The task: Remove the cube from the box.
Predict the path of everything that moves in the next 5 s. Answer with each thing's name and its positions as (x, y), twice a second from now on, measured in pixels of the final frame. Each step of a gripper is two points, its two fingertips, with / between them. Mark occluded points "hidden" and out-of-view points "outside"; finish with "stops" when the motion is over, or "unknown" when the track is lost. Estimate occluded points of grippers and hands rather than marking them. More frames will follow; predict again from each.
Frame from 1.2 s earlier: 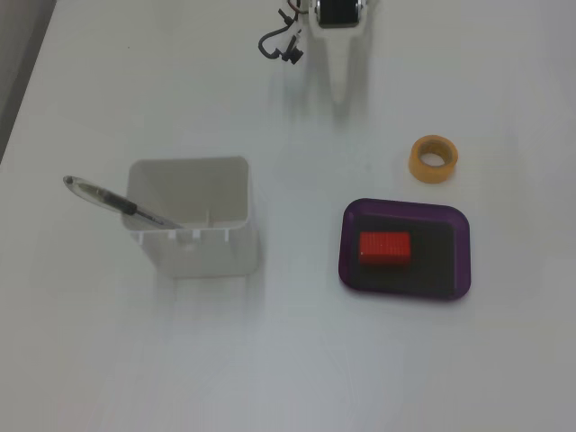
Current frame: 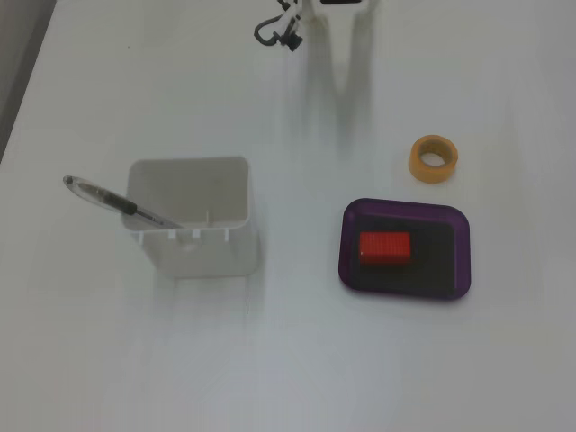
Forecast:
red block: (385, 248) (385, 248) (385, 248) (385, 248) (387, 243) (385, 197) (375, 150) (344, 143) (341, 154) (340, 168) (340, 172)
gripper: (341, 83)/(341, 83) (355, 108)/(358, 112) (424, 199)/(431, 224) (386, 240)/(387, 267) (381, 240)/(382, 250) (388, 232)/(388, 238) (361, 160)/(362, 166) (342, 145)/(343, 151) (335, 157)/(336, 162) (335, 158)/(338, 178) (340, 91)/(346, 100)

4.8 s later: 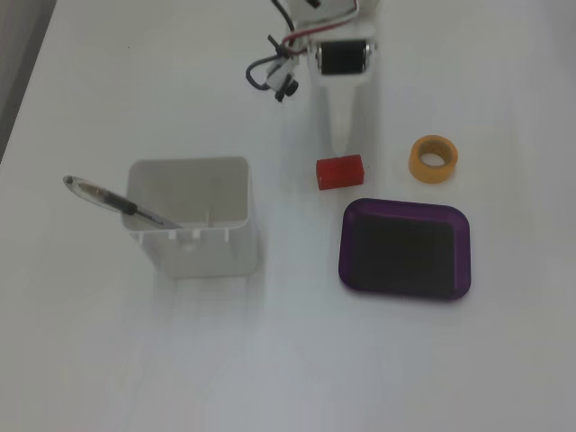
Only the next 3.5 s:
gripper: (337, 131)/(341, 150) (313, 73)/(314, 76) (309, 94)/(309, 102) (312, 91)/(312, 93) stops

